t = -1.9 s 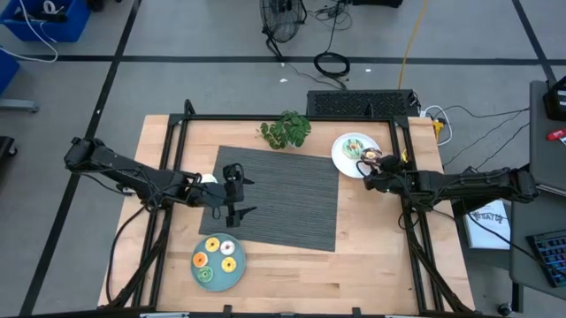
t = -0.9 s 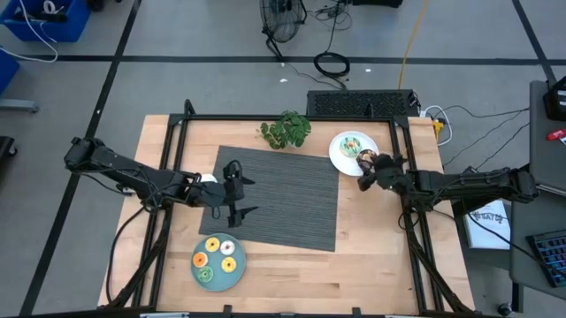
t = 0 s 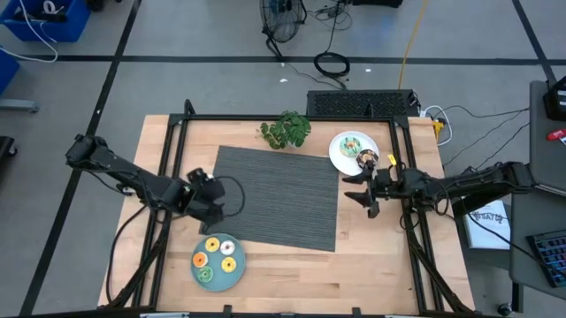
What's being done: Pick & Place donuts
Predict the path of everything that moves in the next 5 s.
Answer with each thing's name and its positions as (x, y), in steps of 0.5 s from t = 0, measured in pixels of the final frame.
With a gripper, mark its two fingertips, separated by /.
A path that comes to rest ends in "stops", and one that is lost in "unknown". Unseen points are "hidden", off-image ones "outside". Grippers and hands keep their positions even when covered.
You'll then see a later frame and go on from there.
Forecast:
white frosted donut: hidden hidden (210, 181) (210, 178) (213, 176) (216, 175) (219, 174) (222, 176) (243, 177) (267, 187) (276, 196)
robot's left gripper: (217, 184)/(225, 203) (191, 187)/(207, 200) (190, 185)/(207, 195) (191, 182)/(208, 191) (197, 177)/(213, 187) (199, 178)/(214, 188) (207, 172)/(219, 186) (211, 175)/(219, 185) (236, 180)/(239, 186) (266, 187)/(267, 195) (273, 197)/(274, 206)
robot's right gripper: (344, 190)/(343, 178) (343, 189)/(343, 177) (343, 189)/(343, 177) (343, 189)/(343, 177) (343, 189)/(343, 177) (343, 189)/(343, 177) (343, 189)/(343, 177) (343, 189)/(343, 177) (343, 189)/(343, 176) (329, 198)/(329, 185) (296, 207)/(295, 194)

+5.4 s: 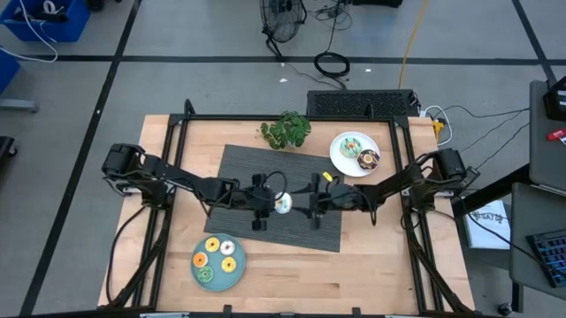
white frosted donut: (283, 202) (283, 202) (284, 202) (280, 202) (279, 204) (281, 201) (283, 196) (313, 177) (346, 158) stops
robot's left gripper: (278, 198)/(278, 207) (280, 198)/(280, 207) (280, 198)/(280, 207) (277, 199)/(277, 207) (277, 199)/(277, 207) (279, 201)/(279, 210) (281, 185)/(285, 204) (286, 190)/(288, 215) stops
robot's right gripper: (290, 204)/(290, 192) (288, 206)/(290, 188) (288, 210)/(288, 194) (278, 211)/(278, 196) (279, 208)/(279, 199) (279, 207)/(279, 205) (284, 197)/(284, 196) (322, 171)/(323, 170) (348, 160)/(349, 159) (348, 161)/(351, 158) (346, 161)/(356, 153)

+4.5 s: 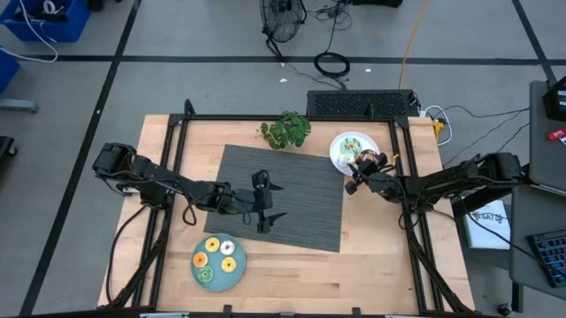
robot's left gripper: (284, 188)/(287, 212) (284, 188)/(287, 212) (284, 189)/(287, 212) (284, 188)/(287, 212) (283, 188)/(285, 212) (255, 172)/(255, 197) (225, 161)/(228, 182) stops
robot's right gripper: (348, 161)/(351, 158) (346, 161)/(356, 153) (343, 165)/(353, 157) (345, 163)/(355, 155) (340, 172)/(345, 161) (347, 183)/(347, 170) (359, 199)/(353, 184) (357, 198)/(354, 182) (352, 191)/(351, 176) stops

